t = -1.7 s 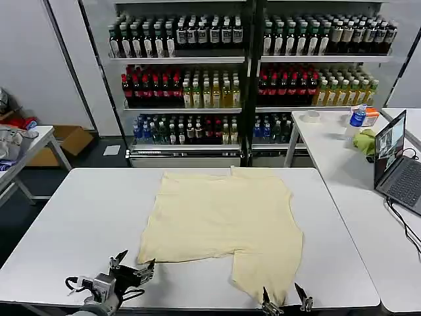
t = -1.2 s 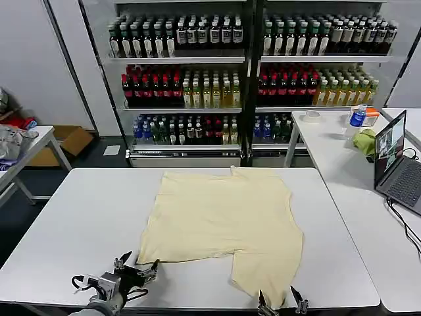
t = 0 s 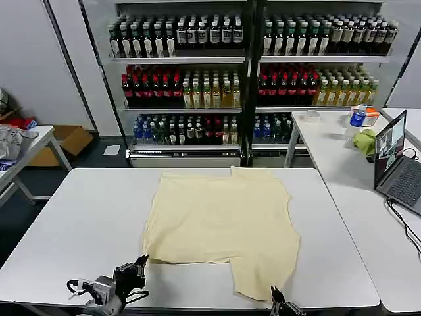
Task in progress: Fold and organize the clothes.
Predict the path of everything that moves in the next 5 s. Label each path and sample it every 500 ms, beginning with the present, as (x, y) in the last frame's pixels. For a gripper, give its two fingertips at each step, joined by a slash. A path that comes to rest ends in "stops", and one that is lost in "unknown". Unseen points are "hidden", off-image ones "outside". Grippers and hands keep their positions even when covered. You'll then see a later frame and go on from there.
pale yellow T-shirt: (228, 224) (226, 226) (225, 224) (223, 219) (222, 213) stops
robot's left gripper: (148, 256)/(148, 256) (144, 249)/(145, 249) (144, 246)/(144, 246) (146, 243)/(147, 243) (149, 232)/(149, 232) (153, 222)/(154, 222) (144, 216)/(165, 223) (141, 225)/(162, 232) (143, 231)/(164, 237) (154, 233)/(154, 233) (152, 234)/(153, 234)
robot's right gripper: (273, 285)/(273, 285) (286, 274)/(286, 274) (297, 259)/(297, 259) (292, 238)/(292, 238) (283, 218)/(283, 218) (273, 206)/(273, 206) (258, 210)/(280, 204) (270, 217)/(293, 212) (282, 236)/(304, 233) (289, 243)/(289, 243) (286, 244)/(286, 244)

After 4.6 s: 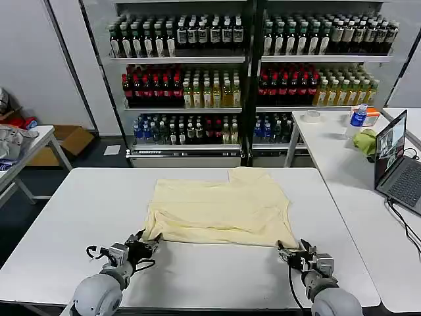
pale yellow T-shirt: (222, 210) (222, 211) (222, 217) (225, 230) (228, 242) stops
robot's left gripper: (153, 233)/(154, 233) (152, 234)/(152, 234) (151, 239)/(151, 239) (151, 256)/(151, 256) (139, 268)/(163, 276) (129, 253)/(154, 261) (130, 229)/(153, 234) (141, 211)/(162, 215) (148, 205)/(167, 209) (149, 203)/(168, 207) (158, 206)/(158, 206)
robot's right gripper: (289, 243)/(289, 243) (287, 245)/(287, 245) (293, 252)/(293, 252) (302, 265)/(302, 265) (294, 282)/(319, 275) (298, 259)/(324, 253) (282, 221)/(305, 218) (273, 197)/(294, 194) (273, 192)/(292, 190) (265, 191)/(284, 189) (267, 190)/(267, 190)

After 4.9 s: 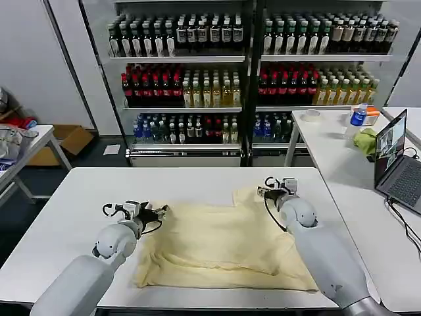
robot's right gripper: (267, 189)/(269, 189) (265, 192)/(265, 192) (266, 188)/(266, 188) (271, 180)/(271, 180) (283, 186)/(283, 186) (275, 187)/(296, 187) (274, 181)/(294, 184) (264, 182)/(282, 188) (268, 187)/(268, 187) (269, 186)/(269, 186) (277, 179)/(277, 179)

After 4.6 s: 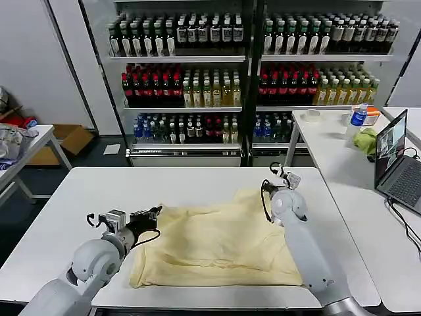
pale yellow T-shirt: (224, 244) (224, 244) (224, 245) (224, 248) (224, 252) (224, 257) (224, 257) (224, 257) (224, 257) (214, 256) (183, 251)
robot's left gripper: (161, 207)/(161, 207) (159, 208)/(160, 208) (155, 209)/(155, 209) (151, 212)/(151, 212) (148, 229)/(148, 229) (150, 241)/(151, 241) (134, 236)/(156, 239) (135, 245)/(158, 247) (151, 252)/(151, 252) (153, 253)/(153, 253) (130, 241)/(131, 241)
robot's right gripper: (271, 185)/(271, 185) (278, 177)/(278, 177) (284, 177)/(284, 177) (287, 194)/(287, 194) (290, 219)/(290, 219) (282, 234)/(298, 235) (278, 237)/(301, 236) (289, 230)/(315, 230) (293, 229)/(319, 228) (295, 225)/(322, 225) (297, 221)/(324, 221)

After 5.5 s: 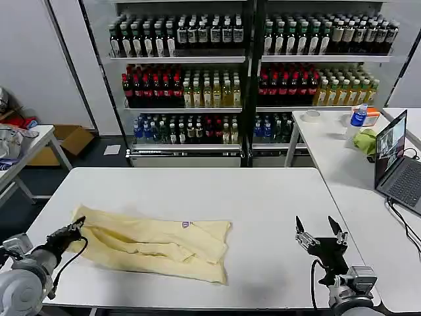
pale yellow T-shirt: (153, 246) (167, 247) (179, 248) (183, 249) (184, 250) (184, 250) (184, 250) (184, 250) (184, 250) (183, 250) (161, 244)
robot's left gripper: (83, 218)/(83, 218) (114, 207)/(115, 207) (159, 213)/(160, 213) (184, 223)/(199, 215) (187, 223)/(202, 215) (146, 227)/(163, 220) (137, 234)/(154, 227) (145, 236)/(160, 228) (158, 234)/(158, 234) (157, 236)/(157, 236) (146, 227)/(146, 227)

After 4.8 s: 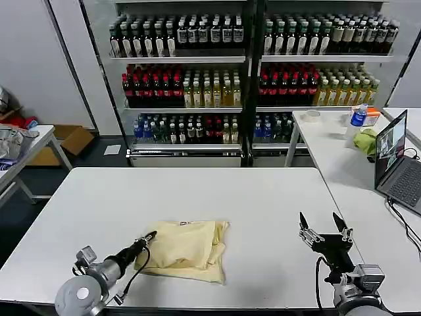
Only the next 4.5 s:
pale yellow T-shirt: (182, 250) (128, 234) (88, 221) (127, 230) (166, 230) (196, 227) stops
robot's left gripper: (154, 233)/(155, 232) (107, 210)/(107, 210) (86, 191)/(86, 191) (151, 219)/(152, 219) (196, 217)/(197, 217) (219, 203)/(240, 203) (188, 190)/(209, 188) (125, 198)/(150, 197) (110, 208)/(137, 208) (103, 210)/(131, 211)
robot's right gripper: (302, 215)/(330, 215) (300, 211)/(328, 211) (295, 210)/(323, 210) (298, 212)/(326, 212) (301, 210)/(329, 210) (301, 207)/(329, 206) (293, 203)/(321, 201) (282, 207)/(309, 205) stops

